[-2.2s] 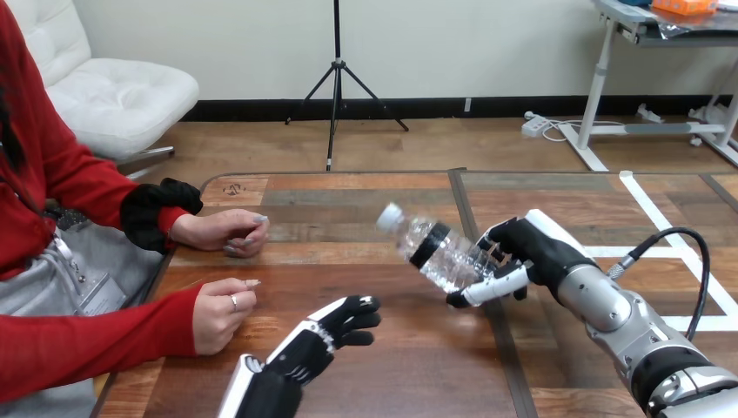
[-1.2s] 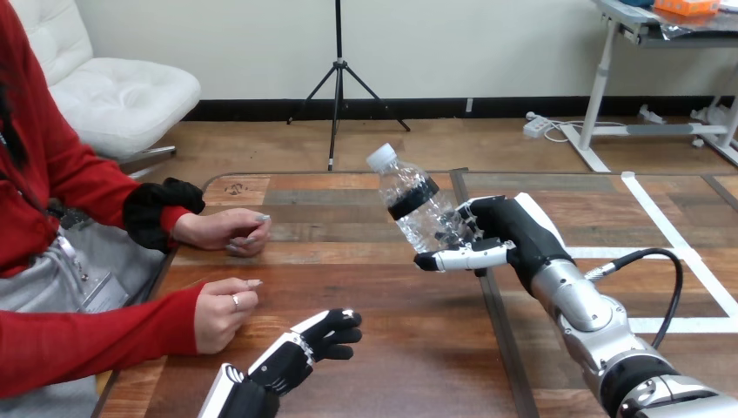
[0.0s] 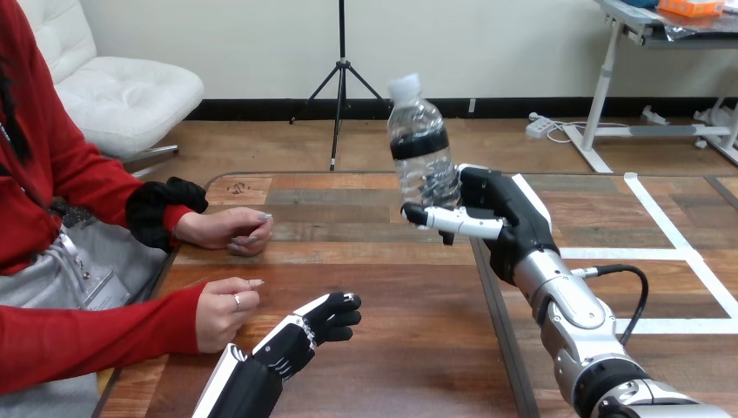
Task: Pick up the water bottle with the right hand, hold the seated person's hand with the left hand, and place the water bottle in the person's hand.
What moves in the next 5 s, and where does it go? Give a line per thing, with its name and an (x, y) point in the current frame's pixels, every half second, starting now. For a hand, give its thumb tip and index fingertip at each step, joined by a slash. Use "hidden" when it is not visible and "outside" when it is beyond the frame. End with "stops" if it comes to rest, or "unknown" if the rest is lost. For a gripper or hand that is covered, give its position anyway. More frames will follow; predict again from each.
clear water bottle with black band: (422, 152) (428, 142) (436, 145) (447, 158) (457, 171) (463, 179) (469, 182) (476, 183) (485, 183) (496, 184) (504, 188)
left robot hand: (283, 416)/(359, 300) (306, 416)/(344, 285) (319, 413)/(332, 272) (324, 410)/(323, 259) (329, 404)/(314, 245) (320, 378)/(299, 213) (286, 334)/(264, 167) (249, 310)/(230, 144) (226, 319)/(227, 162) (203, 327)/(221, 179) (191, 341)/(218, 195)
right robot hand: (402, 209)/(449, 173) (407, 201)/(453, 165) (413, 206)/(459, 170) (421, 219)/(466, 184) (429, 232)/(473, 197) (433, 239)/(479, 205) (438, 241)/(485, 208) (445, 243)/(492, 210) (452, 243)/(501, 208) (461, 245)/(511, 208) (467, 250)/(519, 210)

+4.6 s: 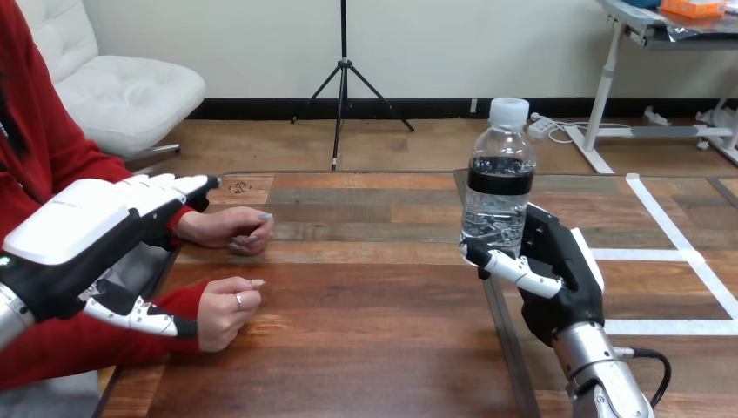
clear water bottle with black band: (499, 185) (505, 188) (515, 186) (533, 177) (546, 176) (557, 173) (561, 168) (567, 158) (571, 141) (569, 136) (563, 143)
left robot hand: (198, 328)/(219, 181) (189, 344)/(218, 199) (182, 361)/(219, 225) (170, 361)/(209, 238) (164, 373)/(196, 257) (159, 377)/(184, 266) (155, 371)/(174, 262) (153, 364)/(165, 259) (152, 354)/(164, 259) (153, 344)/(166, 258) (160, 337)/(169, 258)
right robot hand: (464, 246)/(514, 209) (468, 251)/(520, 210) (477, 247)/(532, 206) (489, 242)/(553, 191) (500, 245)/(569, 188) (507, 246)/(582, 185) (509, 243)/(589, 180) (511, 237)/(598, 170) (509, 227)/(603, 154) (506, 226)/(601, 152) (503, 232)/(595, 157)
human hand (nearer, with ring) on the right: (263, 282)/(258, 298) (264, 282)/(259, 298) (266, 284)/(262, 299) (269, 286)/(263, 301) (273, 290)/(267, 304) (278, 294)/(271, 308) (283, 300)/(276, 314) (288, 305)/(280, 319) stops

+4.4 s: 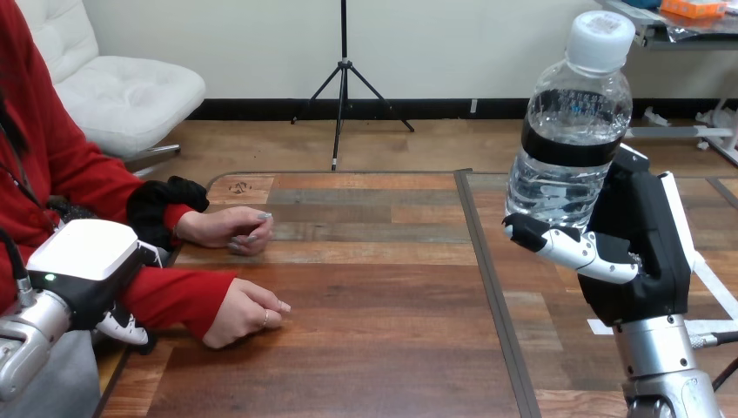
clear water bottle with black band: (570, 135) (564, 142) (558, 149) (540, 170) (516, 204) (494, 229) (473, 247) (469, 250) (465, 257) (459, 269) (451, 279)
left robot hand: (151, 345)/(165, 259) (158, 339)/(168, 258) (165, 332)/(172, 257) (175, 328)/(176, 257) (184, 328)/(184, 258) (190, 329)/(192, 259) (196, 328)/(199, 259) (202, 326)/(205, 258) (207, 324)/(208, 255) (213, 321)/(213, 252) (220, 320)/(221, 249)
right robot hand: (506, 225)/(602, 151) (503, 231)/(596, 156) (500, 237)/(590, 161) (489, 256)/(572, 178) (475, 284)/(545, 210) (461, 306)/(520, 234) (446, 322)/(496, 249) (443, 324)/(493, 249) (442, 332)/(490, 256) (440, 342)/(483, 266) (435, 350)/(474, 276)
human hand (nearer, with ring) on the right: (289, 307)/(280, 320) (290, 307)/(282, 319) (291, 306)/(283, 319) (295, 305)/(286, 318) (299, 303)/(290, 316) (305, 295)/(299, 309) (312, 284)/(310, 299) (319, 280)/(321, 292) (323, 273)/(327, 282) (328, 268)/(332, 277) (333, 266)/(338, 274)

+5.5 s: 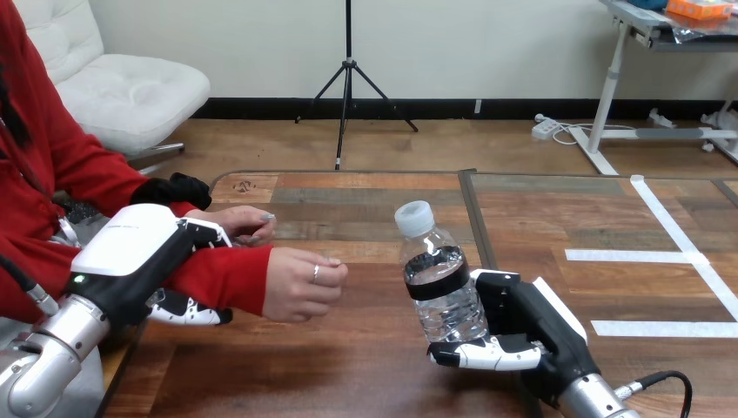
clear water bottle with black band: (442, 283) (430, 288) (421, 286) (415, 283) (413, 282) (408, 285) (400, 284) (385, 285) (372, 279) (354, 267) (342, 260)
left robot hand: (231, 315)/(229, 246) (241, 308)/(241, 237) (249, 300)/(247, 229) (256, 296)/(252, 223) (262, 297)/(260, 222) (271, 299)/(271, 223) (278, 300)/(276, 224) (277, 306)/(276, 228) (278, 304)/(274, 225) (280, 296)/(273, 215) (282, 289)/(271, 205)
right robot hand: (429, 352)/(465, 277) (421, 358)/(454, 284) (414, 355)/(445, 280) (409, 351)/(439, 275) (407, 349)/(437, 274) (403, 350)/(432, 276) (397, 348)/(427, 275) (384, 351)/(412, 274) (372, 348)/(398, 266) (354, 338)/(381, 249) (341, 335)/(371, 241)
human hand (nearer, with ring) on the right: (340, 262)/(346, 270) (348, 257)/(354, 266) (354, 237)/(361, 245) (345, 206)/(352, 215) (339, 187)/(348, 206) (361, 196)/(381, 229) (370, 188)/(406, 222) (369, 196)/(401, 221) (368, 206)/(377, 214) (351, 199)/(344, 199) (338, 191)/(328, 186)

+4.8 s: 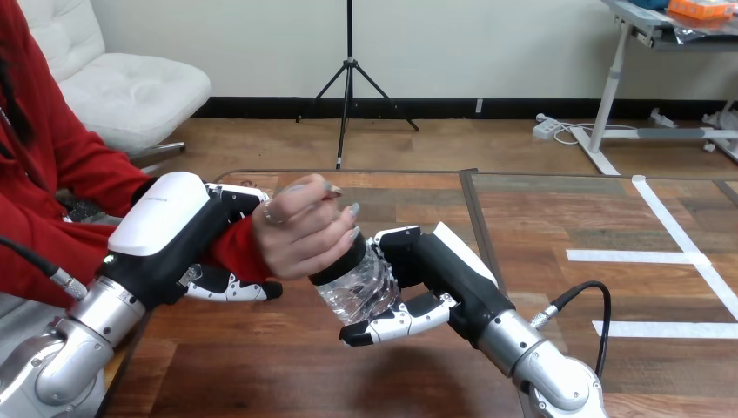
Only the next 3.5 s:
left robot hand: (281, 290)/(271, 206) (282, 289)/(271, 204) (282, 288)/(271, 203) (284, 286)/(272, 201) (288, 289)/(277, 205) (291, 292)/(281, 203) (301, 298)/(294, 190) (309, 296)/(303, 178)
right robot hand: (341, 335)/(371, 241) (340, 334)/(370, 240) (339, 334)/(368, 240) (336, 334)/(364, 238) (329, 316)/(358, 229) (340, 303)/(358, 228) (364, 303)/(366, 245) (375, 307)/(371, 259)
human hand (nearer, with ring) on the right: (339, 192)/(330, 187) (336, 190)/(325, 184) (333, 188)/(320, 181) (334, 184)/(322, 177) (348, 198)/(336, 189) (353, 194)/(341, 186) (353, 191)/(343, 185) (355, 189)/(346, 182)

